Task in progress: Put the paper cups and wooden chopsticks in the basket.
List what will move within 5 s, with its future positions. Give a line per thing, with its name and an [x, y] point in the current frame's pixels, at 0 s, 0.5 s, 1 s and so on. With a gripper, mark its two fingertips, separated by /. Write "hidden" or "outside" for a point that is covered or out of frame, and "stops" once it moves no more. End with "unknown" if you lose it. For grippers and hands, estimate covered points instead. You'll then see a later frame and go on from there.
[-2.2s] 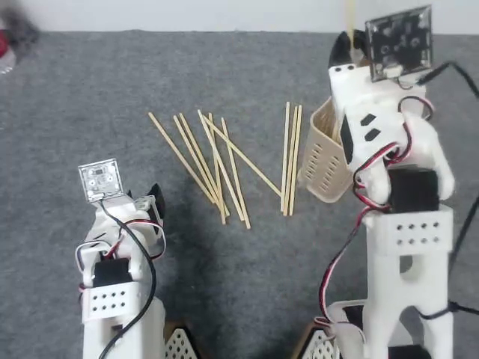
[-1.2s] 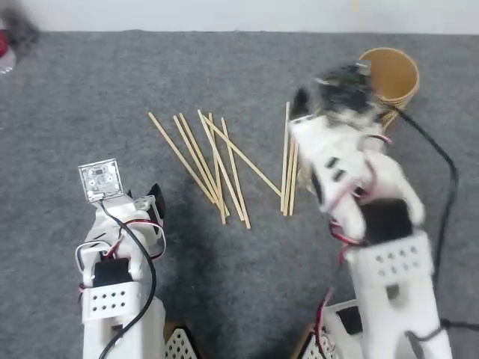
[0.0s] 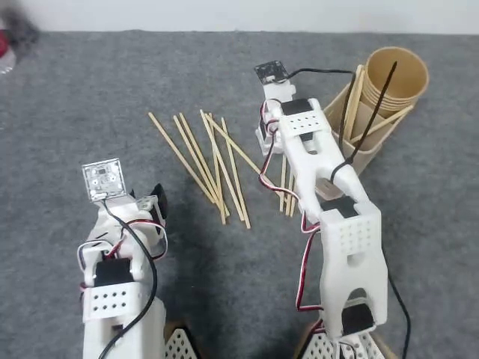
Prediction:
beige plastic basket: [358, 141] [364, 139] [369, 138] [366, 139] [361, 141] [356, 142] stops
stack of brown paper cups: [393, 86] [398, 89] [404, 92] [401, 91] [395, 89] [390, 87] stops
wooden chopstick: [284, 157] [287, 157] [289, 157] [286, 161] [282, 165] [269, 162] [259, 163] [255, 175] [252, 180] stops
wooden chopstick: [290, 161] [292, 161] [294, 161] [289, 159] [282, 157] [262, 149] [236, 124] [241, 94] [287, 116] [323, 138] [343, 105]
wooden chopstick: [296, 160] [297, 160] [299, 160] [294, 157] [287, 154] [265, 147] [238, 123] [243, 92] [288, 115] [325, 137] [345, 104]
right gripper: [275, 142]/[298, 138] [280, 142]/[299, 138] [284, 141]/[299, 138] [280, 143]/[293, 140] [274, 145]/[285, 141] [250, 137]/[258, 132] [225, 116]/[232, 111] [231, 83]/[239, 79] [280, 107]/[289, 103] [318, 137]/[329, 133] [337, 99]/[348, 96]

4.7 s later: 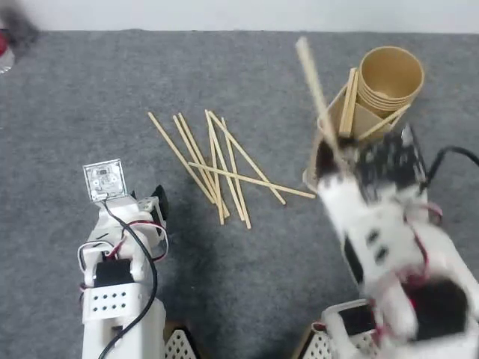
wooden chopstick: [252, 180] [252, 180] [252, 180] [252, 180] [252, 178] [252, 173] [256, 171] [251, 152] [255, 107] [281, 123] [277, 191]
wooden chopstick: [332, 138] [351, 82] hidden hidden [344, 123] [344, 123] [344, 123] [344, 123] [344, 123] hidden [344, 123]
wooden chopstick: [333, 137] [352, 82] hidden hidden [347, 120] [347, 120] [347, 120] [347, 120] [347, 120] hidden [347, 120]
wooden chopstick: [247, 158] [247, 158] [247, 158] [247, 158] [247, 158] [247, 158] [248, 162] [243, 149] [248, 97] [297, 48] [342, 43]
right gripper: [326, 140]/[337, 136] [345, 71]/[355, 69] [353, 55]/[373, 54] [297, 117]/[321, 109] [240, 170]/[260, 156] [237, 170]/[254, 155] [237, 163]/[248, 154] [235, 143]/[240, 138] [244, 94]/[250, 89] [292, 43]/[300, 39] [337, 36]/[345, 33]

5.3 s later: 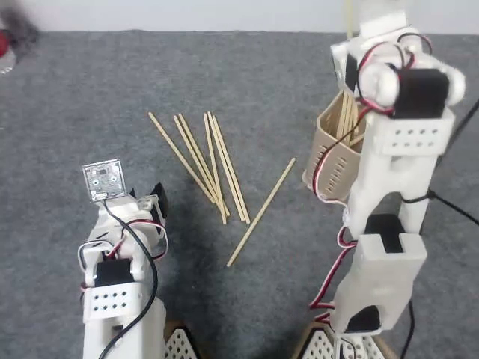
wooden chopstick: [261, 212] [261, 212] [261, 212] [261, 212] [261, 212] [261, 212] [261, 212] [268, 215] [268, 188] [291, 128] [325, 128]
wooden chopstick: [350, 56] [342, 71] [339, 84] [338, 144] hidden [338, 148] [338, 148] [338, 148] [338, 148] hidden hidden
right gripper: [346, 51]/[355, 49] [339, 74]/[348, 72] [335, 91]/[345, 89] [340, 126]/[361, 121] [319, 144]/[345, 136] [284, 169]/[310, 161] [268, 185]/[291, 179] [267, 183]/[280, 179] [254, 155]/[261, 152] [268, 91]/[276, 87] [299, 89]/[310, 85]

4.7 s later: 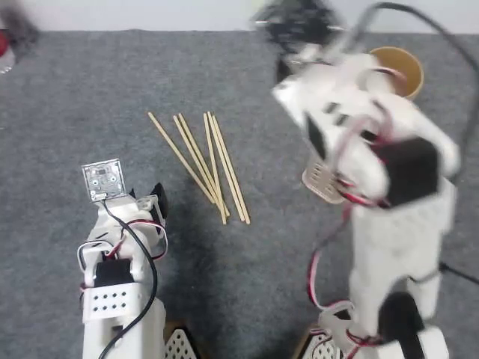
wooden chopstick: [308, 101] [336, 145] [357, 145] [357, 100] [346, 113] [343, 123] [343, 123] [343, 123] [343, 123] hidden hidden
wooden chopstick: [226, 166] [226, 166] [226, 166] [226, 166] [226, 166] [226, 166] [226, 166] [229, 166] [237, 153] [259, 87] [297, 80]
wooden chopstick: [231, 170] [231, 170] [231, 170] [231, 170] [231, 170] [231, 170] [231, 170] [234, 168] [241, 153] [263, 87] [301, 80]
left gripper: [132, 188]/[159, 182] [132, 188]/[159, 182] [132, 188]/[159, 182] [132, 188]/[159, 182] [125, 190]/[151, 183] [108, 193]/[134, 183] [74, 211]/[96, 199] [66, 215]/[88, 203] stops
right gripper: [283, 59]/[292, 55] [311, 108]/[321, 104] [338, 106]/[351, 103] [350, 63]/[365, 61] [328, 81]/[357, 76] [246, 157]/[272, 144] [223, 178]/[241, 165] [224, 169]/[236, 161] [231, 148]/[238, 143] [257, 91]/[266, 85] [294, 77]/[305, 73]

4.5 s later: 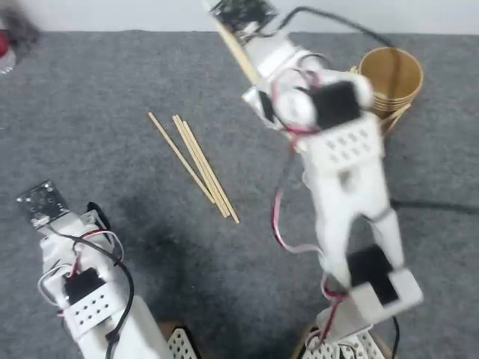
wooden chopstick: [259, 87] [297, 80] [335, 73] [356, 76] [353, 95] [349, 114] [347, 122] stops
wooden chopstick: [263, 87] [301, 80] [339, 73] [361, 78] [361, 102] [361, 125] [361, 135] stops
wooden chopstick: [211, 172] [211, 172] [211, 172] [211, 172] [211, 172] [211, 172] [211, 172] [209, 173] [207, 175] [211, 166] [213, 162]
wooden chopstick: [203, 165] [203, 165] [203, 165] [203, 165] [203, 165] [203, 165] [203, 165] [202, 166] [202, 166] [214, 145] [225, 149]
wooden chopstick: [200, 166] [200, 166] [200, 166] [200, 166] [200, 166] [200, 166] [200, 166] [199, 167] [197, 166] [208, 142] [210, 139]
right gripper: [257, 91]/[266, 85] [294, 77]/[305, 73] [330, 63]/[344, 61] [330, 71]/[346, 67] [276, 110]/[294, 101] [222, 148]/[242, 136] [194, 168]/[214, 155] [191, 168]/[205, 158] [192, 163]/[199, 158] [203, 136]/[209, 132] [211, 138]/[219, 132]

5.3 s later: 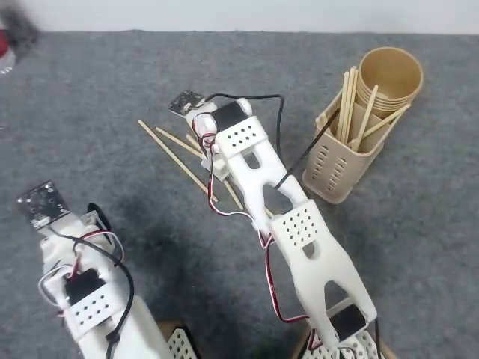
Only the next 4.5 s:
wooden chopstick: [214, 163] [214, 164] [215, 164] [215, 165] [215, 165] [215, 165] [215, 165] [215, 166] [227, 120] [269, 100]
wooden chopstick: [230, 176] [229, 177] [229, 177] [228, 178] [229, 179] [229, 179] [229, 179] [227, 175] [237, 128] [273, 106]
wooden chopstick: [204, 157] [201, 158] [199, 158] [197, 159] [197, 160] stops
right gripper: [213, 165]/[225, 156] [212, 167]/[223, 158] [210, 170]/[222, 161] [208, 171]/[220, 162] [206, 169]/[219, 160] [204, 167]/[217, 158] [206, 170]/[217, 162] [209, 170]/[216, 164] [221, 120]/[226, 114] [261, 98]/[270, 93]

